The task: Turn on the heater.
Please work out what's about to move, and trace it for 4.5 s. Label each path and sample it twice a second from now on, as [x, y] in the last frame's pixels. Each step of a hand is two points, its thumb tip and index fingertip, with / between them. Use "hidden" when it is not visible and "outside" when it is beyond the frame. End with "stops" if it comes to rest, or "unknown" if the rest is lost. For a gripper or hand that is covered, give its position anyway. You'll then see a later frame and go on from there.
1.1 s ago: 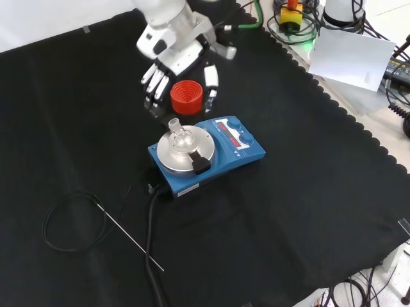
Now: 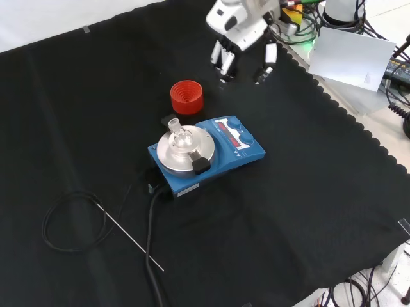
white five-fingered robot hand: [257, 83]/[222, 86] [263, 93]/[231, 101] [269, 103]/[239, 115] [269, 110]/[242, 126] [269, 113]/[242, 130] stops

